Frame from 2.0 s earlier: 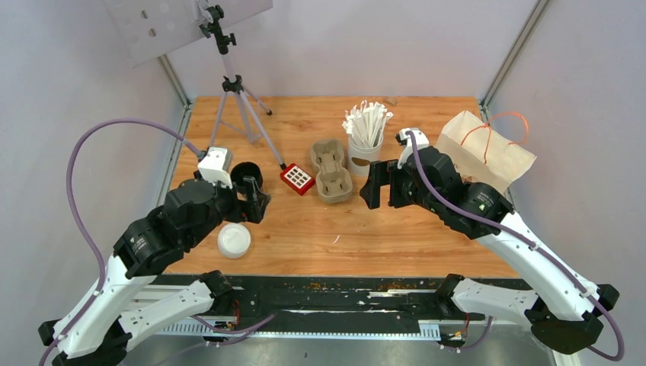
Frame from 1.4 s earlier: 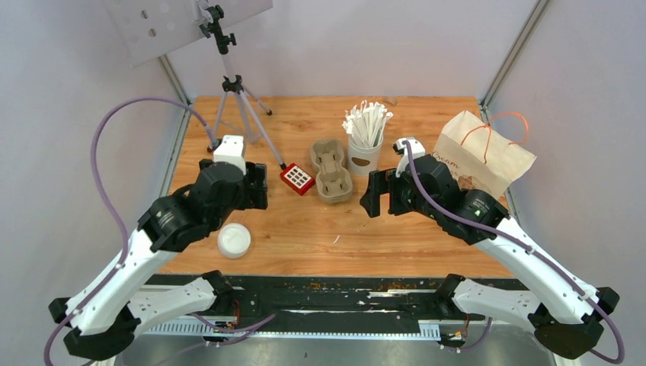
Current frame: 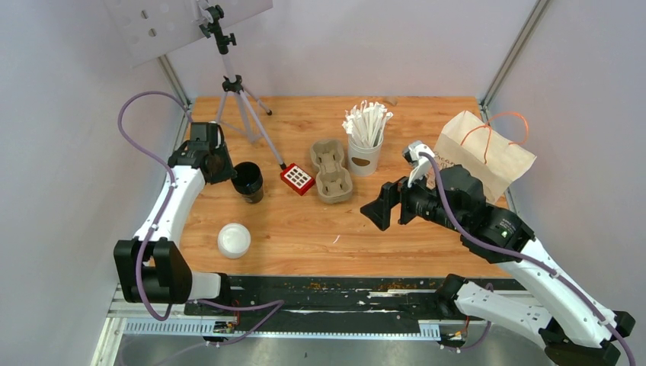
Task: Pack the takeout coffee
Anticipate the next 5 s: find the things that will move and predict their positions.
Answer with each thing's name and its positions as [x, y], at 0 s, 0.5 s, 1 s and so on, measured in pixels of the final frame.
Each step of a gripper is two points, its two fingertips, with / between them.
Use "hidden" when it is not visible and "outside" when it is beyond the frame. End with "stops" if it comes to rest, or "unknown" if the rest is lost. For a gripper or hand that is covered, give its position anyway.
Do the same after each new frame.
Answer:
dark translucent coffee cup: [247, 180] [247, 180] [246, 176] [245, 169] [242, 155] [253, 166] [295, 214] [324, 227] [325, 232] stops
robot's left gripper: [224, 178]/[231, 176] [227, 177]/[229, 177] [229, 174]/[229, 174] [229, 170]/[229, 170] [225, 151]/[225, 151] [236, 159]/[236, 159] [280, 206]/[280, 206] [312, 214]/[312, 214] [312, 224]/[312, 224] [306, 224]/[317, 227] [248, 203]/[280, 206]
robot's right gripper: [361, 208]/[386, 193] [359, 208]/[384, 194] [358, 209]/[382, 196] [356, 211]/[381, 199] [358, 212]/[383, 201] [366, 204]/[392, 193] [371, 205]/[397, 195] [378, 209]/[404, 198] [381, 212]/[407, 203] [379, 215]/[405, 206] [377, 216]/[403, 207]

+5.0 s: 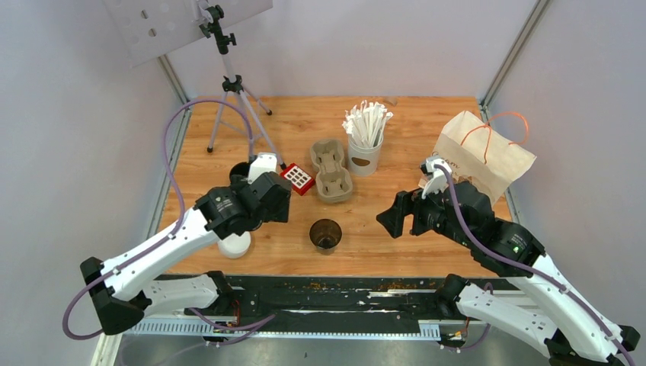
robot's left gripper: [247, 203]/[279, 206] [194, 228]/[219, 218] [194, 241]/[213, 226] [198, 245]/[214, 232] [201, 245]/[215, 232] [205, 244]/[217, 235] [212, 240]/[220, 233] [217, 238]/[217, 238] [217, 238]/[217, 238] [215, 236]/[215, 236] [216, 227]/[216, 227]
robot's right gripper: [377, 216]/[403, 207] [372, 218]/[397, 208] [371, 217]/[395, 207] [369, 216]/[394, 207] [369, 215]/[393, 206] [368, 214]/[392, 205] [369, 212]/[393, 203] [371, 212]/[394, 203] [371, 211]/[395, 202] [368, 210]/[392, 201] [364, 213]/[386, 203]

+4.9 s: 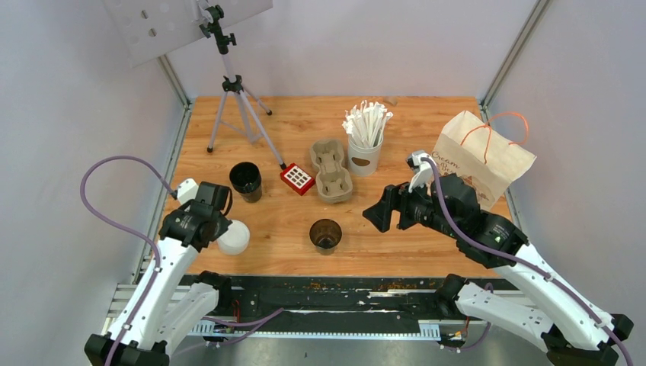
white cup lid: [234, 236] [234, 236] [234, 236] [234, 236] [234, 236] [234, 236] [234, 236] [234, 236] [235, 236] [236, 230] [238, 223]

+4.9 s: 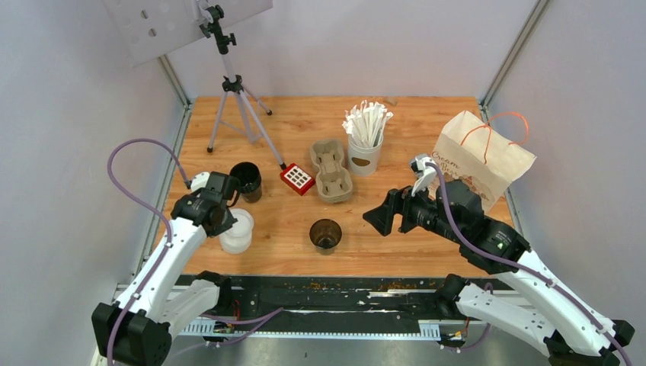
white cup lid: [237, 223] [243, 217] [282, 206] [298, 197] [307, 197] [307, 197] [308, 196] [322, 200] [335, 220] [331, 232] [327, 236]
robot's left gripper: [220, 227]/[220, 227] [225, 222]/[225, 222] [267, 211]/[267, 211] [291, 203]/[291, 203] [300, 202]/[300, 202] [302, 201]/[302, 201] [299, 206]/[301, 198] [274, 209]/[292, 198] [222, 210]/[251, 206] [210, 216]/[240, 212] [209, 216]/[239, 211]
robot's right gripper: [364, 215]/[385, 205] [356, 210]/[375, 198] [336, 207]/[351, 175] [323, 223]/[333, 183] [303, 219]/[314, 180] [302, 214]/[312, 179] [302, 212]/[312, 179] [317, 204]/[334, 180] [327, 225]/[350, 210] [322, 238]/[345, 224] [317, 243]/[340, 228]

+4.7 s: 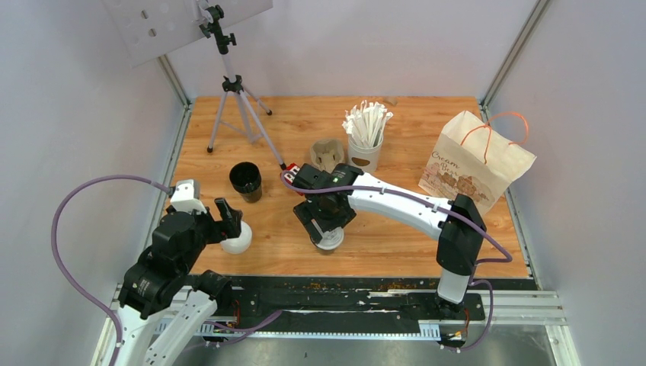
robot's left gripper: [209, 215]/[239, 211] [209, 216]/[239, 211] [209, 216]/[239, 211] [226, 216]/[254, 214] [269, 220]/[288, 220] [290, 227]/[306, 227] [296, 231]/[310, 230] [301, 232]/[312, 230] [303, 232]/[309, 231] [305, 233]/[311, 232] [297, 234]/[311, 231]
robot's right gripper: [318, 240]/[341, 226] [316, 244]/[339, 228] [314, 243]/[339, 227] [310, 236]/[335, 221] [331, 231]/[350, 223] stops

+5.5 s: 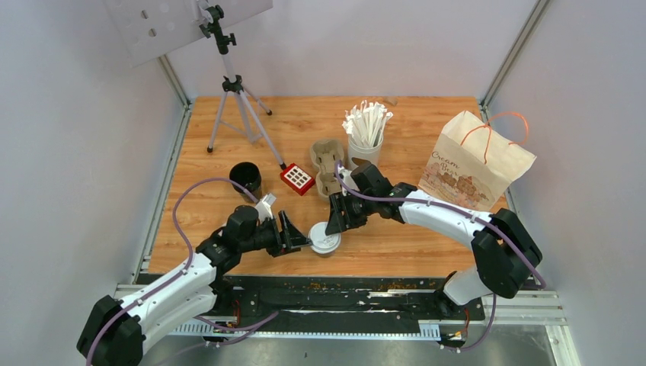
robot's left gripper: [300, 246]/[311, 241] [304, 244]/[313, 238] [307, 244]/[313, 240] [308, 243]/[312, 241] [307, 239]/[313, 237] [303, 242]/[310, 240] [281, 222]/[290, 219] [253, 220]/[263, 217] [251, 222]/[261, 218] [252, 223]/[262, 220] [281, 230]/[295, 228]
robot's right gripper: [327, 232]/[337, 229] [327, 232]/[337, 229] [326, 232]/[337, 229] [326, 232]/[336, 229] [326, 230]/[340, 226] [333, 231]/[347, 226] [320, 229]/[341, 219] [309, 235]/[328, 222] [322, 235]/[330, 229] [322, 240]/[327, 236] [328, 244]/[333, 243]

